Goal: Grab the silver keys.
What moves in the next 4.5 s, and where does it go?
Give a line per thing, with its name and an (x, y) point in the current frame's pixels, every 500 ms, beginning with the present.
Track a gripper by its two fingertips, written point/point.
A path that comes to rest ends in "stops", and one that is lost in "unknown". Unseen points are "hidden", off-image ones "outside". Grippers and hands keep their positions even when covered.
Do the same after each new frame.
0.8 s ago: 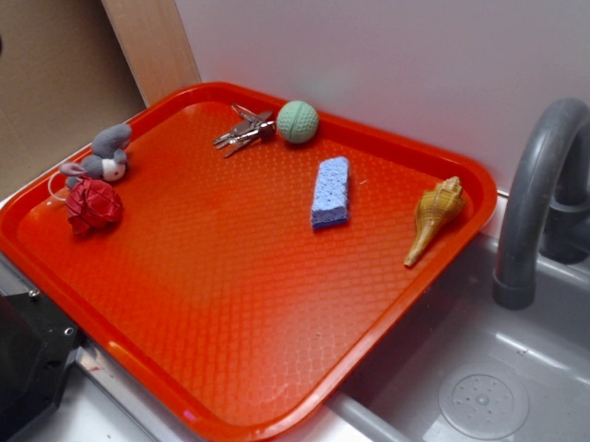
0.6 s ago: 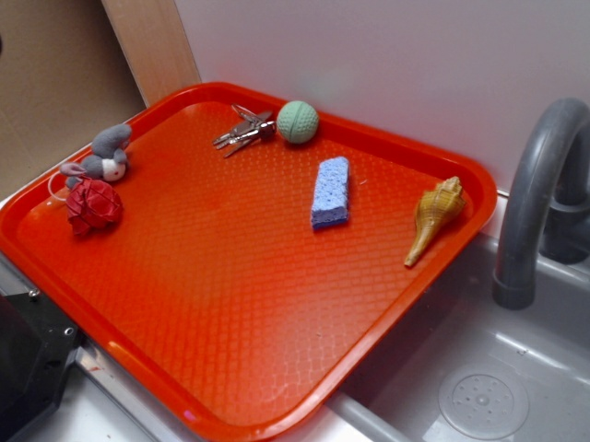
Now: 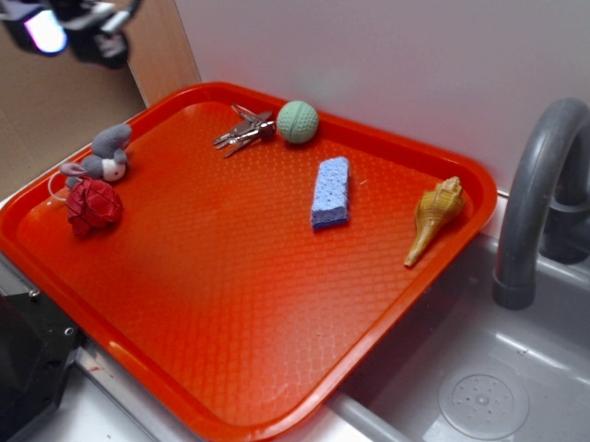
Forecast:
silver keys: (246, 130) (246, 130) (246, 130) (246, 130) (246, 130) (246, 130) (246, 131) (242, 118) (236, 51) (228, 34)
robot's right gripper: (58, 46)/(108, 56) (153, 62)/(204, 68) (154, 62)/(210, 60) (161, 64)/(221, 50) (177, 93)/(231, 60) (204, 129)/(255, 96) (224, 130)/(256, 112) (226, 119)/(241, 112) (202, 9)/(217, 4) outside

